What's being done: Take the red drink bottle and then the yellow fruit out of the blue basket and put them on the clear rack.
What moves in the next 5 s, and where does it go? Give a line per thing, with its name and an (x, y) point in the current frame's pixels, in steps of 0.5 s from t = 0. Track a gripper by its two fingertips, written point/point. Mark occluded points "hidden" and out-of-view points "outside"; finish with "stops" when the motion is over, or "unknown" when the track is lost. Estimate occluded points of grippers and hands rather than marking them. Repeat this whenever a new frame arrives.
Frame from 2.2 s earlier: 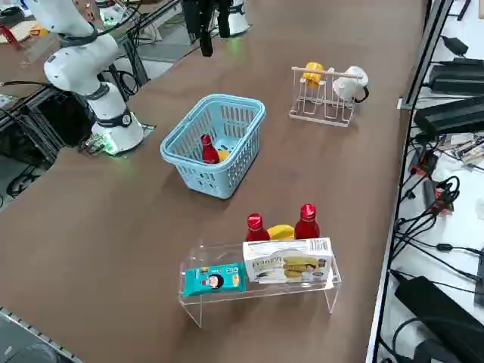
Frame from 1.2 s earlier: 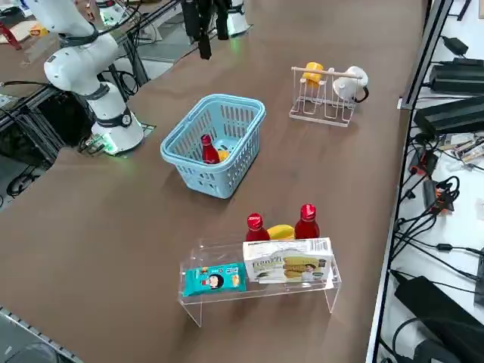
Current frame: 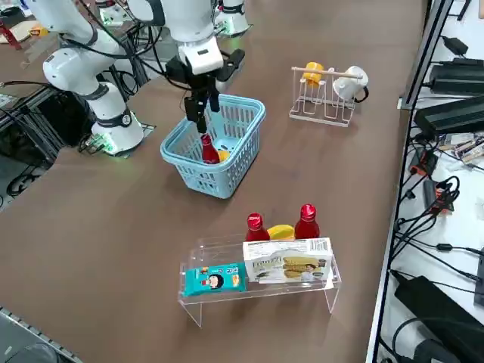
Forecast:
red drink bottle: (211, 158) (211, 158) (211, 158) (211, 158) (211, 158) (211, 158) (211, 158) (213, 144) (213, 135) (211, 156) (209, 177)
gripper: (202, 132)/(216, 111) (200, 141)/(213, 121) (199, 147)/(211, 128) (202, 150)/(213, 133) (203, 151)/(213, 136) (204, 152)/(212, 139) (205, 151)/(210, 142) (207, 146)/(213, 138) (205, 103)/(212, 95) (210, 96)/(216, 89) (203, 139)/(206, 130)

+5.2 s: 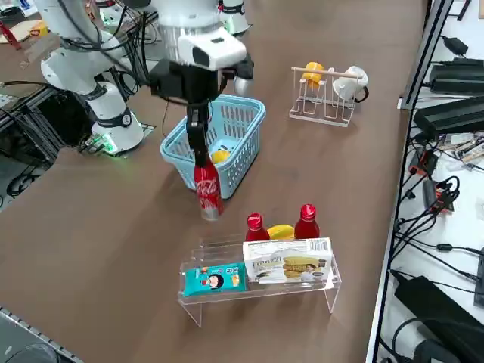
red drink bottle: (208, 188) (208, 207) (209, 226) (209, 245) stops
gripper: (202, 165)/(203, 155) (195, 200)/(194, 188) (201, 216)/(199, 203) (202, 225)/(200, 212) (202, 233)/(200, 220) (207, 235)/(203, 205) (213, 204)/(213, 172) (227, 127)/(234, 101) (223, 109)/(234, 88) (220, 115)/(234, 97) (218, 127)/(231, 110)

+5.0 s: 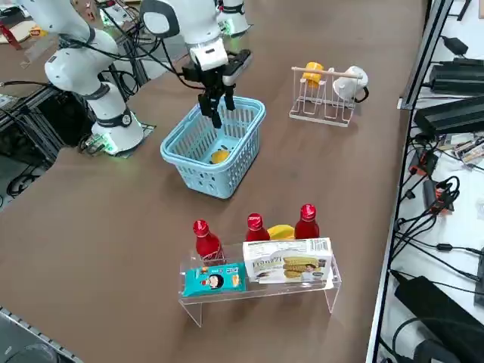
yellow lemon: (221, 158) (221, 158) (221, 158) (221, 158) (221, 158) (221, 158) (221, 158) (221, 158) (221, 156) (220, 140) (219, 120)
gripper: (218, 127)/(231, 110) (217, 140)/(230, 122) (221, 150)/(233, 133) (220, 158)/(232, 141) (218, 163)/(230, 146) (217, 165)/(229, 148) (215, 167)/(227, 151) (215, 168)/(226, 154) (217, 167)/(229, 153) (216, 153)/(228, 139) (207, 126)/(221, 112)

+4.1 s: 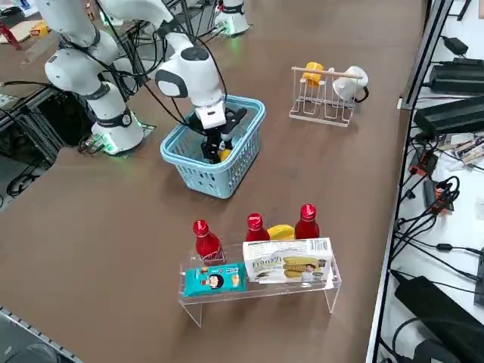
yellow lemon: (222, 156) (220, 135) (218, 115) (225, 127) (233, 151) (232, 178) (232, 206) (230, 224) (228, 233) (226, 241) (225, 246)
gripper: (218, 166)/(230, 152) (213, 146)/(226, 132) (206, 121)/(221, 107) (214, 127)/(225, 115) (227, 159)/(231, 146) (228, 196)/(228, 180) (227, 222)/(228, 204) (228, 235)/(228, 216) (225, 244)/(225, 224) (226, 245)/(226, 223) (229, 243)/(229, 221)

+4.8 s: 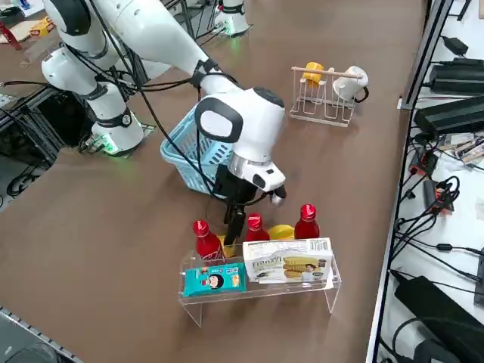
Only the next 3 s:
gripper: (228, 245)/(228, 223) (230, 231)/(233, 208) (238, 192)/(246, 168) (251, 134)/(264, 113) (239, 80)/(254, 60) (224, 59)/(239, 41) (207, 54)/(223, 37)

